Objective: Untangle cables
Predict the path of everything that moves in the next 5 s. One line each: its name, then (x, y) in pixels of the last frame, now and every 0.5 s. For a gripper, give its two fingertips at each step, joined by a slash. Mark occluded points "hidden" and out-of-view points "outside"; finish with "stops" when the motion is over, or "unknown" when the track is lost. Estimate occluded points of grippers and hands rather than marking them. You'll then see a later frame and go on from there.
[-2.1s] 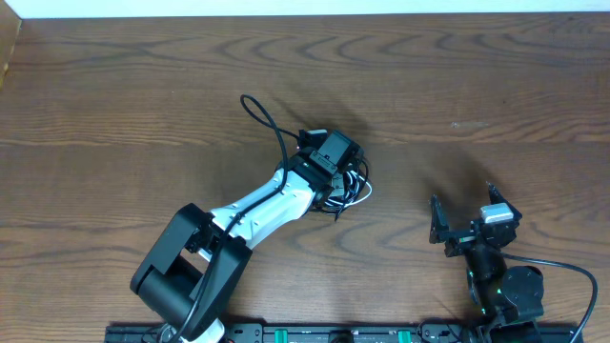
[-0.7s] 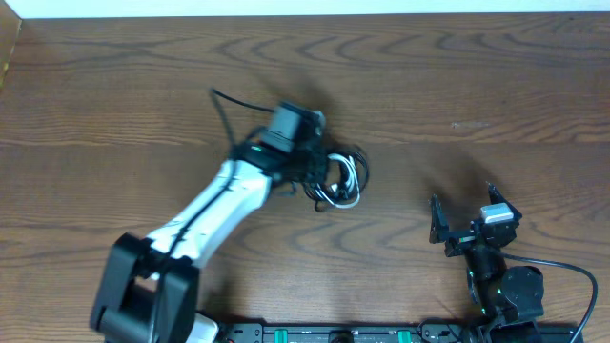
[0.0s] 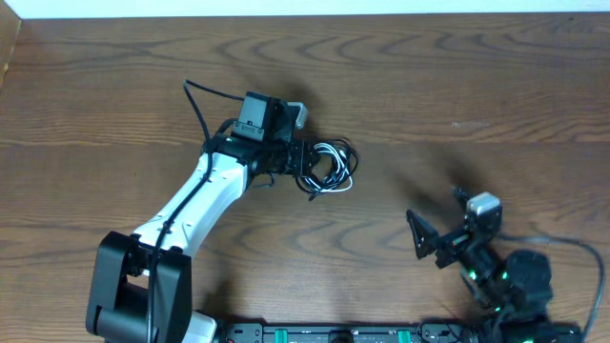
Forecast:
robot's left gripper: (299, 153)/(317, 156) (283, 146)/(303, 148) (291, 153)/(305, 153) (296, 154)/(309, 154) (307, 156)/(320, 156) (303, 156)/(316, 157) (307, 155)/(309, 156) stops
robot's right gripper: (409, 210)/(451, 192) (393, 180)/(432, 174) (367, 172)/(391, 170) (352, 166)/(375, 169) (347, 172)/(363, 177) (352, 173)/(352, 173) (352, 154)/(354, 155) (339, 169)/(339, 169) (333, 174)/(333, 174) (329, 175)/(329, 175) (324, 168)/(324, 168)

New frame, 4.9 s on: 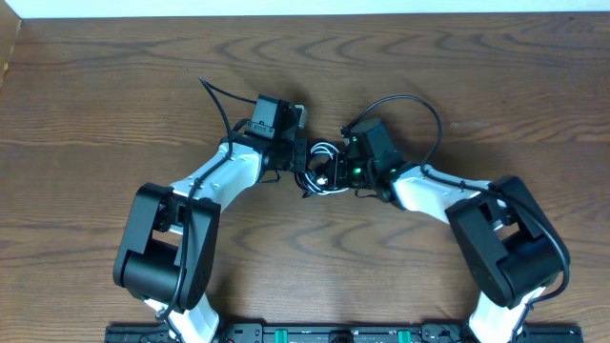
black cable: (323, 168) (323, 168) (323, 168) (350, 180) (353, 180) (351, 178) (351, 175) (352, 161) (350, 144) (350, 134) (353, 134)
white cable: (326, 170) (326, 170) (326, 171) (352, 180) (356, 180) (353, 178) (354, 174) (352, 159) (348, 142) (345, 131) (349, 131)
robot's left gripper: (304, 154)/(308, 154) (303, 154)/(307, 154) (304, 154)/(307, 154) (304, 157)/(307, 158) (281, 152)/(290, 153) (263, 149)/(274, 149) (263, 150)/(274, 149) (272, 147)/(286, 145) (307, 137)/(314, 135) (324, 144)/(331, 138) (332, 127)/(339, 123)
robot's right gripper: (324, 171)/(324, 171) (321, 172)/(321, 172) (325, 174)/(325, 174) (356, 180)/(358, 180) (333, 163)/(348, 163) (324, 175)/(339, 175) (332, 177)/(332, 177) (336, 131)/(336, 131) (339, 138)/(339, 138) stops

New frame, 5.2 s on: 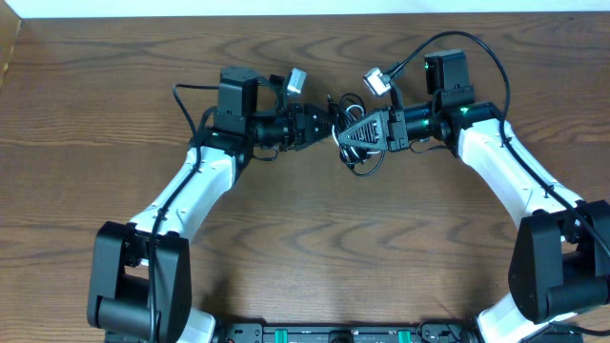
black cable: (356, 134) (357, 133) (355, 134) (366, 154) (350, 164) (335, 172) (319, 182) (325, 182) (322, 184) stops
white cable: (352, 131) (353, 131) (356, 134) (368, 158) (350, 164) (336, 172) (324, 186) (329, 185) (327, 186) stops
robot's left gripper: (335, 127)/(344, 123) (347, 123)/(348, 123) (322, 121)/(323, 120) (315, 130)/(315, 130) (304, 148)/(305, 147) (282, 174)/(283, 174) (266, 179)/(267, 178) (289, 158)/(291, 158) (271, 154)/(295, 150) (232, 159)/(254, 148) (232, 160)/(254, 149)
robot's right gripper: (339, 138)/(339, 138) (339, 137)/(339, 137) (342, 138)/(342, 138) (352, 158)/(352, 158) (335, 172)/(363, 163) (337, 171)/(359, 164) (336, 183)/(349, 178) (328, 183)/(334, 180) (323, 182)/(331, 180) (301, 175)/(310, 170) (300, 180)/(302, 178)

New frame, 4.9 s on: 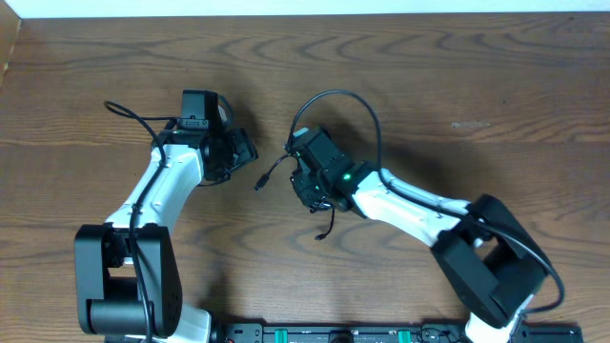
black cable: (317, 186) (315, 169) (320, 159) (313, 153) (308, 148) (313, 155) (274, 147) (290, 146) (311, 152) (317, 179) (316, 184)
white cable: (324, 187) (319, 173) (322, 165) (314, 161) (309, 156) (302, 158) (272, 142) (285, 146) (307, 153) (316, 172) (316, 183)
robot's left gripper: (232, 160)/(254, 149) (248, 156)/(269, 147) (286, 152)/(300, 155) (299, 155)/(302, 156) (289, 152)/(291, 152) (263, 155)/(265, 154) (227, 157)/(229, 157) (255, 154)/(257, 153) (289, 167)/(293, 169) (302, 214)/(304, 216) (300, 224)/(302, 226)
robot's right gripper: (297, 180)/(305, 175) (303, 157)/(303, 157) (313, 145)/(313, 145) (302, 141)/(302, 141) (315, 133)/(315, 133) (355, 129)/(355, 129) (411, 142)/(411, 142) (381, 145)/(402, 149) (360, 127)/(380, 120) (331, 141)/(355, 123) (318, 148)/(340, 123)

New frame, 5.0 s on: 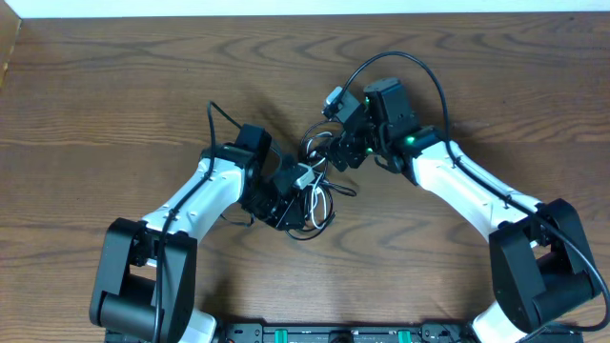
black cable: (316, 184) (315, 191) (321, 190) (336, 187) (350, 174) (336, 164) (329, 166) stops
white cable: (316, 182) (315, 191) (323, 192) (335, 190) (341, 175) (315, 160) (300, 158) stops
robot's left gripper: (300, 224)/(303, 225) (298, 232)/(301, 233) (298, 235)/(300, 236) (299, 230)/(301, 231) (275, 189)/(278, 189) (247, 163)/(252, 161) (205, 165)/(218, 152) (221, 153)/(239, 140) (236, 149)/(255, 138) stops
robot's right gripper: (318, 148)/(340, 123) (312, 150)/(333, 124) (329, 135)/(329, 135) (408, 133)/(408, 133) (449, 146)/(449, 146) (466, 151)/(466, 151) (460, 154)/(466, 157) (434, 146)/(463, 156) (395, 130)/(434, 134) (354, 153)/(389, 149) (385, 118)/(431, 117)

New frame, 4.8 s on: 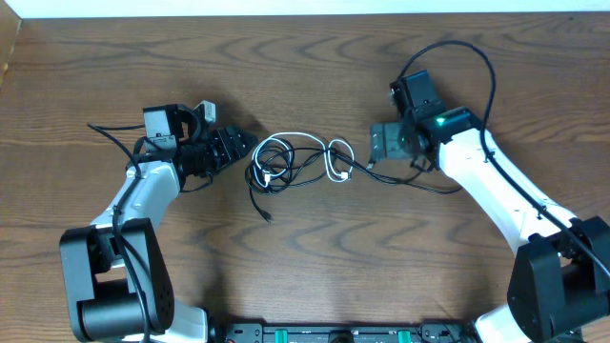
black cable: (327, 171) (327, 171) (327, 169) (331, 166) (335, 164) (335, 164) (335, 164) (335, 164) (335, 164) (331, 161) (345, 172)
white cable: (299, 157) (299, 157) (299, 157) (298, 157) (297, 157) (297, 157) (297, 157) (297, 157) (297, 157) (294, 157) (318, 168)
robot's right gripper: (380, 140)/(427, 137) (356, 130)/(392, 128) (329, 168)/(346, 164) (319, 169)/(333, 164) (322, 169)/(330, 167) (315, 175)/(323, 173) (315, 174)/(324, 171) (315, 172)/(323, 169) (314, 173)/(322, 171) (316, 162)/(316, 162) (339, 137)/(339, 137)

